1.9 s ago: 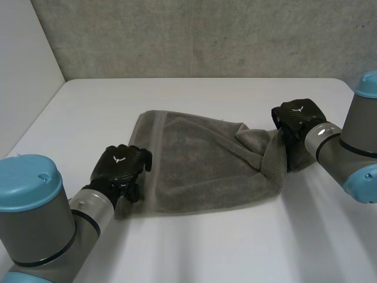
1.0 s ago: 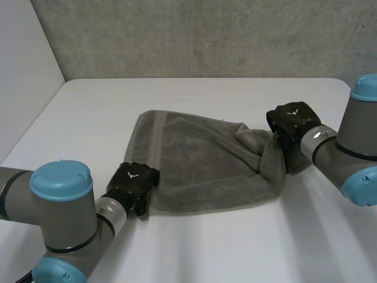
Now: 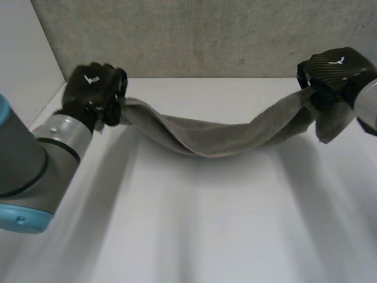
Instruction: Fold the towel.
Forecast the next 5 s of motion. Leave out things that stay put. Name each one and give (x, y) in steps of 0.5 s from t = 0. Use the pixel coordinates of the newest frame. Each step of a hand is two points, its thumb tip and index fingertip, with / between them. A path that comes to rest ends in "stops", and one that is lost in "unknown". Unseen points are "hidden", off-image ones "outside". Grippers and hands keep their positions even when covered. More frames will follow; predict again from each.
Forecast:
grey towel: (219, 131) (213, 112) (204, 108) (210, 141) (218, 162) (218, 153) (225, 157) (230, 164) stops
left black-gloved robot hand: (112, 123)/(121, 99) (118, 91)/(126, 70) (115, 95)/(123, 76) (103, 132)/(114, 112) (108, 152)/(120, 132) (119, 139)/(129, 120) (124, 142)/(133, 124) (123, 145)/(132, 128) stops
right black-gloved robot hand: (318, 106)/(304, 88) (308, 72)/(296, 53) (292, 94)/(279, 77) (290, 166)/(269, 153) (293, 196)/(274, 181) (306, 183)/(279, 153) (312, 183)/(276, 148) (308, 203)/(276, 176) (311, 236)/(277, 211) (309, 246)/(273, 220) (309, 239)/(274, 219)

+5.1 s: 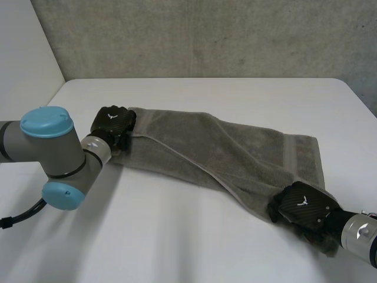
left black-gloved robot hand: (123, 148)/(131, 130) (123, 147)/(131, 130) (123, 147)/(131, 130) (123, 145)/(131, 128) (122, 143)/(131, 125) (122, 143)/(130, 125) (122, 144)/(131, 126) (123, 144)/(131, 126) (123, 144)/(131, 126) (122, 144)/(130, 125) (117, 139)/(125, 121)
right black-gloved robot hand: (309, 238)/(274, 219) (312, 229)/(281, 213) (312, 229)/(284, 211) (316, 223)/(289, 203) (320, 219)/(291, 194) (316, 229)/(283, 200) (316, 235)/(284, 207) (315, 232)/(286, 209) (314, 231)/(286, 208) (313, 225)/(285, 204) (315, 223)/(290, 201)

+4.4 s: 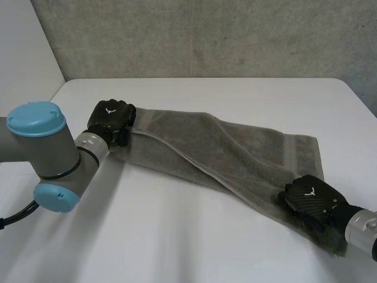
grey towel: (232, 165) (231, 166) (230, 168) (230, 169) (231, 169) (231, 169) (231, 169) (231, 169) (230, 168) (228, 164) (224, 159)
left black-gloved robot hand: (123, 144)/(131, 126) (118, 140)/(126, 122) (113, 135)/(120, 118) (113, 134)/(119, 117) (116, 138)/(123, 119) (119, 140)/(126, 121) stops
right black-gloved robot hand: (312, 226)/(284, 205) (314, 223)/(289, 201) (317, 220)/(293, 198) (319, 203)/(298, 178) (316, 169)/(302, 137) (307, 178)/(294, 151) (306, 179)/(292, 152) (295, 203)/(273, 169) (281, 224)/(257, 192) (283, 218)/(262, 193) (296, 202)/(276, 180)

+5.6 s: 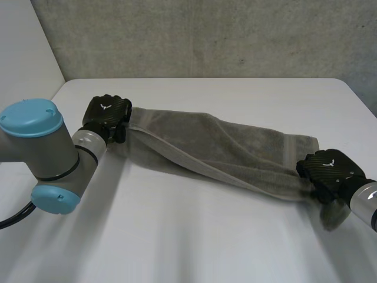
grey towel: (225, 154) (223, 144) (209, 131) (200, 109) (198, 95) (201, 145) (198, 148) (200, 146) stops
left black-gloved robot hand: (120, 140)/(127, 121) (117, 126)/(124, 107) (96, 99)/(103, 79) (92, 75)/(97, 54) (80, 71)/(86, 49) (87, 132)/(95, 112) (105, 130)/(111, 114) (114, 126)/(119, 110) stops
right black-gloved robot hand: (322, 200)/(302, 176) (328, 160)/(306, 140) (330, 131)/(308, 113) (315, 97)/(296, 77) (310, 93)/(291, 69) (306, 154)/(284, 135) (289, 147)/(272, 128) (289, 152)/(271, 118) (305, 141)/(291, 114) (306, 147)/(292, 114) (307, 153)/(293, 114)

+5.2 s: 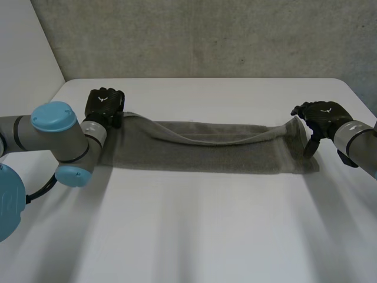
grey towel: (203, 146) (204, 147) (205, 147) (205, 147) (216, 149) (229, 151) (221, 151) (212, 152) (212, 152) (216, 153) (219, 156)
left black-gloved robot hand: (117, 126)/(121, 111) (116, 147)/(125, 99) (111, 163)/(124, 111) (117, 169)/(128, 115) (120, 171)/(129, 115) (120, 161)/(128, 104) (125, 153)/(134, 93) (138, 156)/(150, 97) (146, 161)/(159, 102) (150, 163)/(165, 104) (147, 150)/(157, 88)
right black-gloved robot hand: (307, 156)/(293, 114) (301, 168)/(283, 131) (293, 180)/(275, 151) (300, 177)/(286, 154) (326, 167)/(314, 149) (315, 137)/(302, 118) (255, 124)/(238, 96) (262, 156)/(241, 117) (269, 167)/(253, 139) (281, 171)/(269, 151) (264, 159)/(247, 137)

